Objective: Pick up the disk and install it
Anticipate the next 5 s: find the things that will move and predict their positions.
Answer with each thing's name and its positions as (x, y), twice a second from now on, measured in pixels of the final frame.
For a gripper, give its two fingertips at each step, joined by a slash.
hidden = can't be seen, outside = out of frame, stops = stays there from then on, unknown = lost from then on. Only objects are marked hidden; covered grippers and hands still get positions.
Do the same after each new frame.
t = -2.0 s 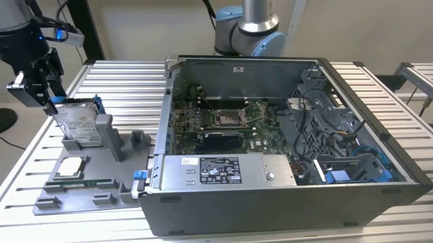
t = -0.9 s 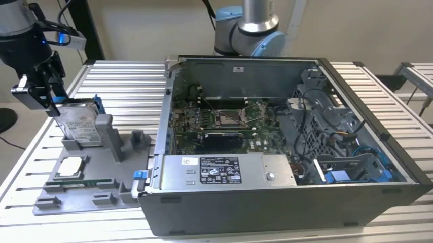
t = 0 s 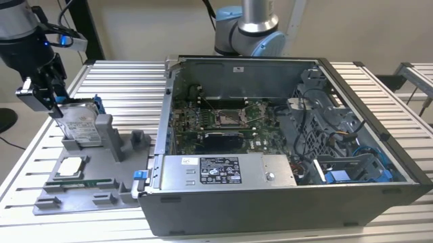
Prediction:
gripper: (62, 91)/(50, 117) (63, 92)/(51, 118) (64, 94)/(52, 120) (64, 94)/(52, 120) (64, 94)/(52, 121) (64, 94)/(53, 121) (61, 111)/(61, 111) stops

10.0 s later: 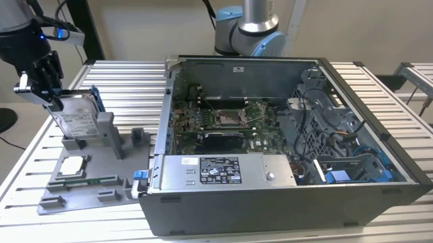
hard drive in blue caddy: (79, 115) (79, 114) (78, 113) (78, 113) (78, 113) (78, 113) (76, 110) (75, 108) (73, 105) (71, 102) (68, 97)
gripper: (56, 104)/(56, 104) (56, 102)/(56, 102) (56, 102)/(56, 102) (56, 102)/(56, 102) (56, 102)/(56, 102) (56, 102)/(55, 102) (54, 98)/(54, 98) (52, 94)/(52, 94) (50, 92)/(50, 92) (49, 89)/(49, 89) (46, 83)/(46, 83)

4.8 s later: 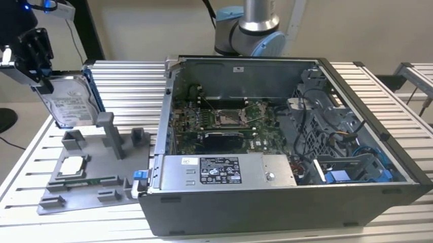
hard drive in blue caddy: (70, 100) (65, 92) (61, 83) (57, 75) (53, 67) (46, 55) (40, 45) (41, 39) (49, 39) (61, 39) (75, 39)
gripper: (47, 86)/(47, 86) (43, 79)/(43, 79) (38, 68)/(38, 68) (32, 57)/(32, 57) (25, 46)/(25, 46) (18, 33)/(18, 33) (11, 19)/(11, 19) (8, 14)/(8, 14) (21, 15)/(21, 15) (36, 15)/(36, 15) (51, 15)/(51, 15)

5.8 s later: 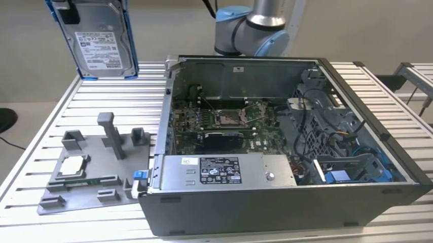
hard drive in blue caddy: (96, 39) (113, 40) (126, 40) (139, 40) (151, 40) (164, 40) (178, 40) (191, 40) (203, 40) (216, 40) (228, 40)
gripper: (74, 16)/(74, 16) (90, 16)/(90, 16) (106, 17)/(106, 17) (120, 17)/(120, 17) (134, 18)/(134, 18) (148, 18)/(148, 18) (162, 18)/(162, 18) (175, 19)/(175, 19) (188, 19)/(188, 19) (201, 20)/(201, 20) (214, 20)/(214, 20)

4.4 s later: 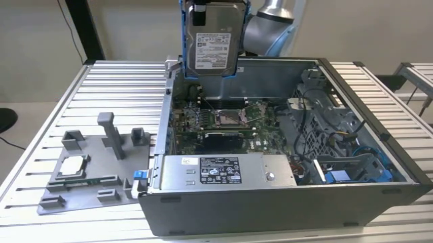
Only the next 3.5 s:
hard drive in blue caddy: (213, 40) (225, 40) (237, 40) (250, 40) (258, 40) (263, 41) (268, 43) (275, 46)
gripper: (199, 20)/(199, 20) (212, 20)/(212, 20) (225, 20)/(225, 20) (237, 21)/(237, 21) (248, 21)/(248, 21) (250, 22)/(250, 22) (257, 24)/(257, 24) (263, 28)/(263, 28)

